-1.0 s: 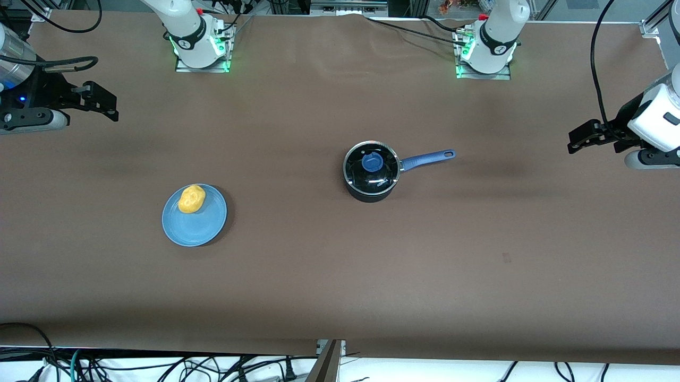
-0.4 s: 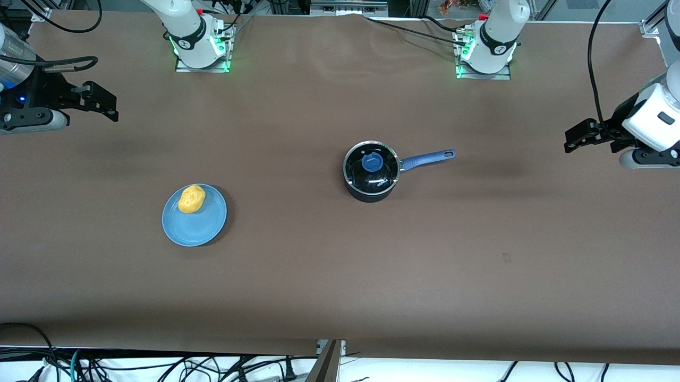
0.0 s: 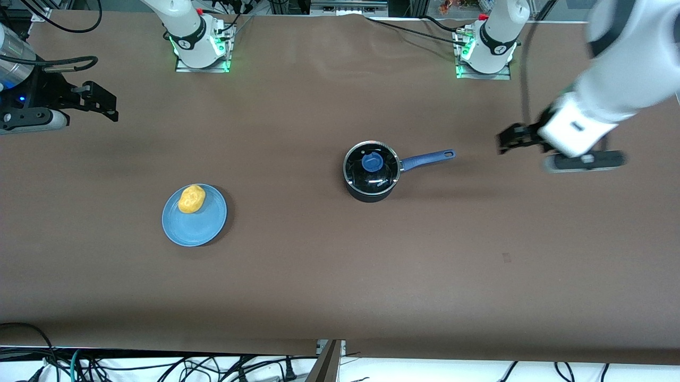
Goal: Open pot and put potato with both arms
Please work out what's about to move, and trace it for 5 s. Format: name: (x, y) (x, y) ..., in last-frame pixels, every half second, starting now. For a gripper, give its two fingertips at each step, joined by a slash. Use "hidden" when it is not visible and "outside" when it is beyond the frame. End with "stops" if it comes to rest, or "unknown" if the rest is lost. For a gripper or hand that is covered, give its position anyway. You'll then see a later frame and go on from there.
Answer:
glass lid with blue knob: (372, 168) (372, 168) (372, 168) (372, 168) (372, 168) (370, 168) (368, 169) (374, 170) (399, 179) (465, 207) (520, 217)
robot's left gripper: (500, 151)/(540, 149) (412, 168)/(447, 164) (373, 173)/(404, 169) (359, 164)/(389, 161) (355, 160)/(384, 157) (358, 160)/(380, 158) (360, 161)/(379, 159) (370, 160)/(389, 159) (388, 169)/(408, 167) (464, 204)/(484, 202) (519, 212)/(538, 212)
robot's right gripper: (70, 122)/(115, 118) (70, 122)/(115, 118) (70, 122)/(115, 118) (70, 122)/(115, 118) (70, 122)/(115, 118) (70, 122)/(115, 118) (70, 122)/(115, 118) (70, 122)/(115, 118) (70, 122)/(115, 118) (106, 150)/(144, 147) (141, 191)/(174, 189)

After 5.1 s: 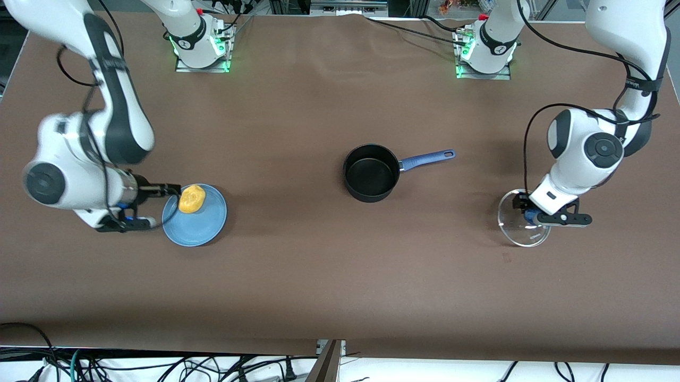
yellow potato: (191, 198) (191, 198) (192, 198) (197, 201) (219, 196) (299, 173) (366, 159) (367, 161) (368, 163) stops
robot's left gripper: (523, 211)/(542, 212) (525, 210)/(544, 211) (528, 203)/(559, 204) (554, 187)/(590, 186) (573, 155)/(615, 152) stops
robot's right gripper: (147, 194)/(178, 192) (171, 197)/(199, 200) (177, 199)/(204, 202) (185, 202)/(202, 204) (201, 201)/(220, 202) (293, 172)/(311, 177) (361, 152)/(378, 159) (360, 153)/(382, 162) (323, 171)/(351, 181) (226, 169)/(261, 177) (130, 131)/(169, 133)

